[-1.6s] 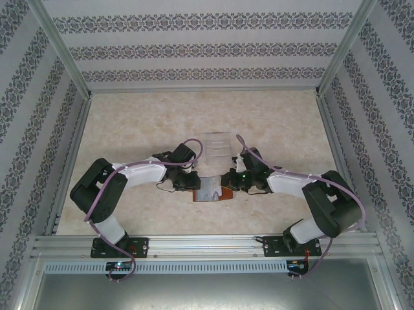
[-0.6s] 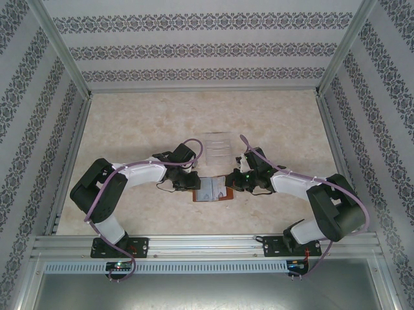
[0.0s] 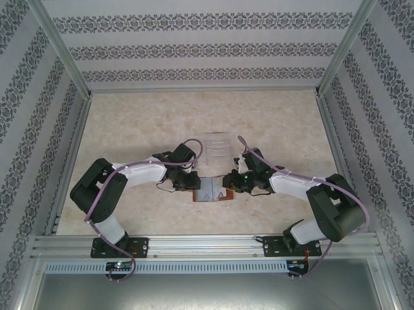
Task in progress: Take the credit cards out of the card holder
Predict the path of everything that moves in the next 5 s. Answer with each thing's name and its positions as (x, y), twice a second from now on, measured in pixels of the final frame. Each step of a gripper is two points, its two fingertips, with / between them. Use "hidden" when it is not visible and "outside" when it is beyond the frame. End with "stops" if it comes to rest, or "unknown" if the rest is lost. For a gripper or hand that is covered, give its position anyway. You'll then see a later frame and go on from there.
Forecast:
white credit card with red print: (220, 187) (220, 187) (219, 186) (220, 184) (223, 182) (229, 181) (232, 171) (233, 160) (229, 152) (225, 148) (222, 148)
robot's right gripper: (221, 186)/(224, 187) (218, 186)/(220, 187) (219, 186)/(220, 186) (220, 183)/(221, 183) (222, 180)/(223, 179) (229, 182)/(230, 181) (230, 175)/(230, 174) (227, 162)/(227, 162) (223, 154)/(223, 154) (219, 148)/(219, 148) (217, 150)/(217, 149)

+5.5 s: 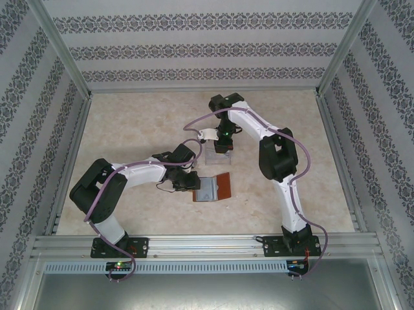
robot's right gripper: (218, 154)/(218, 153) (218, 156)/(218, 155) (218, 158)/(218, 157) (218, 155)/(218, 152) (219, 153)/(219, 150) (213, 150)/(214, 147) (215, 151)/(216, 151) (214, 160)/(216, 161) (210, 174)/(212, 174) (207, 182)/(208, 183) (202, 190)/(203, 190)

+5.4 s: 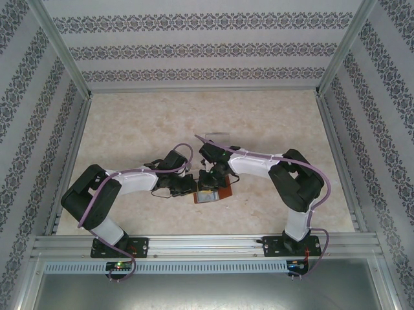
robot's right gripper: (200, 192)/(203, 192) (201, 190)/(208, 190) (206, 189)/(217, 188) (214, 189)/(226, 187) (218, 190)/(233, 186) (224, 193)/(238, 189) (224, 194)/(238, 190) (223, 196)/(236, 193) (221, 196)/(233, 193) (221, 194)/(233, 192) (220, 190)/(231, 189)

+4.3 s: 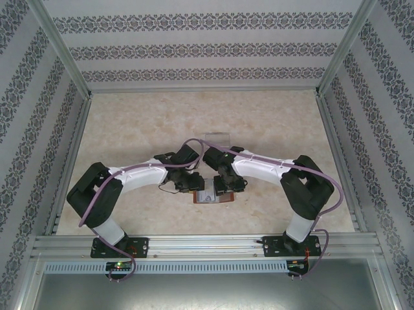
robot's right gripper: (221, 195)/(233, 193) (220, 192)/(232, 190) (215, 190)/(225, 191) (209, 189)/(214, 190) (207, 189)/(211, 190) (209, 190)/(214, 191) (210, 186)/(216, 187) (212, 188)/(218, 189) (212, 189)/(217, 190) (211, 189)/(215, 191) (212, 189)/(213, 189)

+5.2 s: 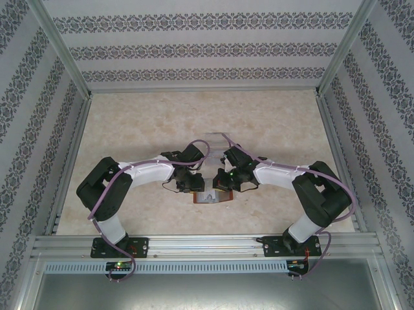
pale patterned credit card: (210, 189) (216, 189) (220, 189) (221, 190) (219, 189) (217, 189) (218, 189) (219, 186) (223, 179) (228, 171) (231, 160)
robot's right gripper: (213, 188)/(213, 189) (220, 187)/(220, 187) (224, 187)/(224, 187) (225, 188)/(226, 188) (219, 186)/(221, 187) (216, 186)/(218, 187) (219, 188)/(220, 188) (220, 185)/(221, 185) (223, 178)/(224, 178) (230, 174)/(230, 174) (231, 162)/(231, 161)

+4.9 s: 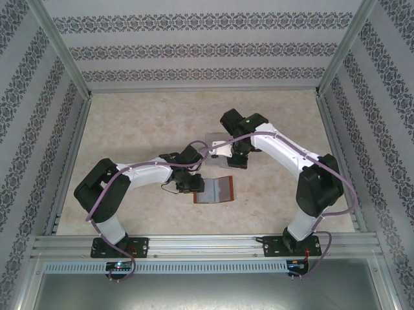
pale patterned credit card: (232, 162) (228, 150) (223, 147) (220, 147) (219, 151) stops
robot's right gripper: (232, 165)/(232, 165) (224, 152)/(224, 151) (219, 147)/(219, 147) (218, 149)/(218, 149) (219, 154)/(219, 153) (219, 155)/(219, 154) (219, 154)/(219, 153) (220, 154)/(220, 152) (221, 150)/(223, 149) (226, 162)/(229, 162) (221, 173)/(223, 173)

